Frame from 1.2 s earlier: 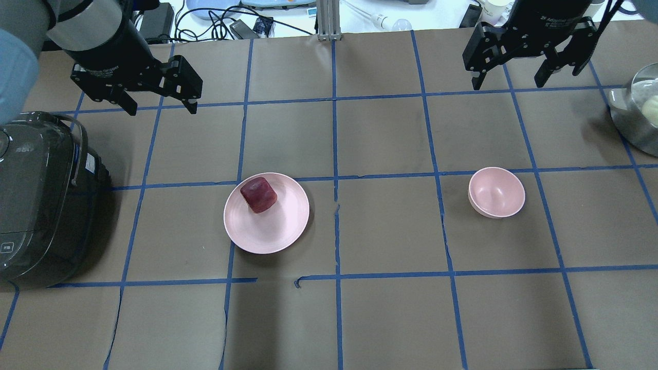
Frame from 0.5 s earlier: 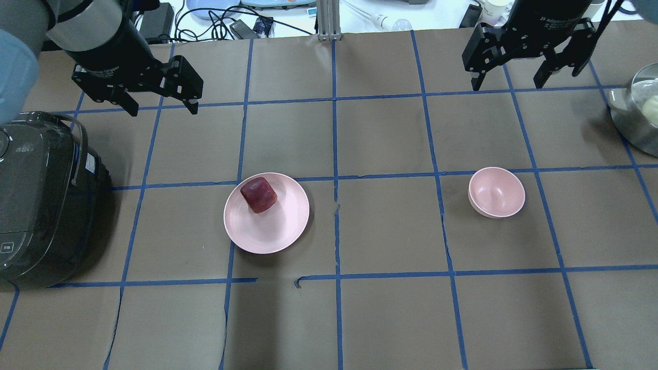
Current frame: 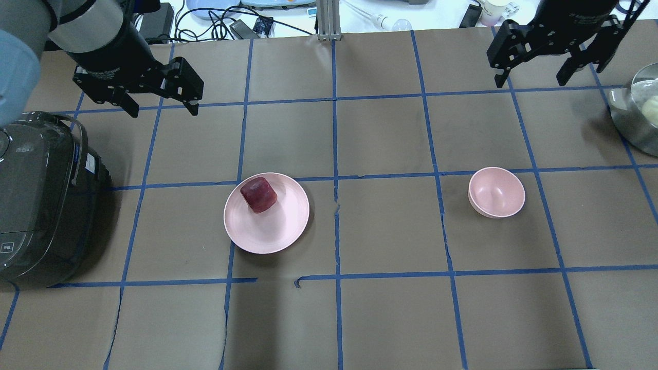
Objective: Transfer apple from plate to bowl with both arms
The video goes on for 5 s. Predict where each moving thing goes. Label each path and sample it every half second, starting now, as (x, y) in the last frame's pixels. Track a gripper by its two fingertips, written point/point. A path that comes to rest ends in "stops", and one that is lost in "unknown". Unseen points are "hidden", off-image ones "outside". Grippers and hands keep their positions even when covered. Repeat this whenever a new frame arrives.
dark red apple: (258, 194) (258, 194) (258, 194) (258, 194) (258, 194) (257, 195) (256, 195) (255, 194) (256, 192) (264, 185) (287, 181)
small pink bowl: (497, 192) (497, 192) (497, 192) (497, 192) (497, 192) (496, 192) (495, 191) (472, 190) (417, 187) (388, 191) (385, 198)
robot's left gripper: (140, 114)/(194, 111) (140, 115)/(195, 113) (142, 116)/(196, 113) (146, 120)/(199, 117) (171, 151)/(218, 141) (208, 192)/(247, 174) (230, 202)/(262, 180) (245, 205)/(275, 183) (247, 202)/(273, 185) (250, 191)/(274, 180) (277, 178)/(302, 167)
robot's right gripper: (498, 84)/(555, 82) (574, 82)/(629, 78) (594, 92)/(647, 88) (543, 142)/(585, 140) (519, 173)/(556, 171) (505, 188)/(537, 187) (511, 192)/(519, 191) (512, 189)/(513, 189) (440, 179)/(441, 179) (409, 191)/(410, 191) (407, 200)/(413, 200)

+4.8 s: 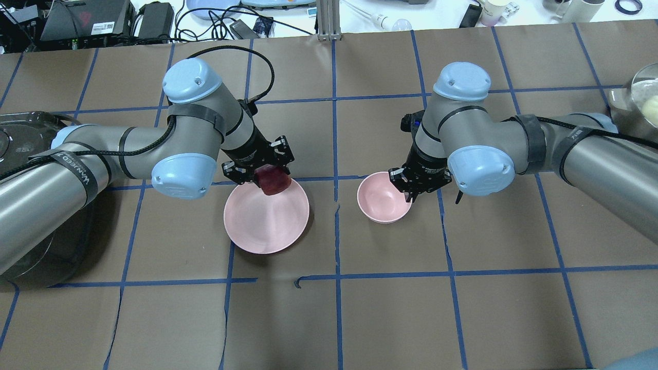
dark red apple: (272, 179) (308, 184) (345, 190) (373, 196) (382, 202) stops
robot's left gripper: (263, 184)/(287, 172) (296, 181)/(322, 171) (330, 193)/(356, 182) (363, 199)/(391, 188) (369, 201)/(397, 191) (364, 196)/(402, 181) (304, 162)/(346, 152) (194, 130)/(241, 130) (140, 113)/(193, 115) stops
robot's right gripper: (408, 198)/(410, 198) (406, 191)/(423, 191) (453, 153)/(493, 154) (488, 125)/(532, 125) (525, 67)/(583, 67) (517, 66)/(576, 65) (450, 75)/(509, 77) (424, 80)/(480, 83) stops

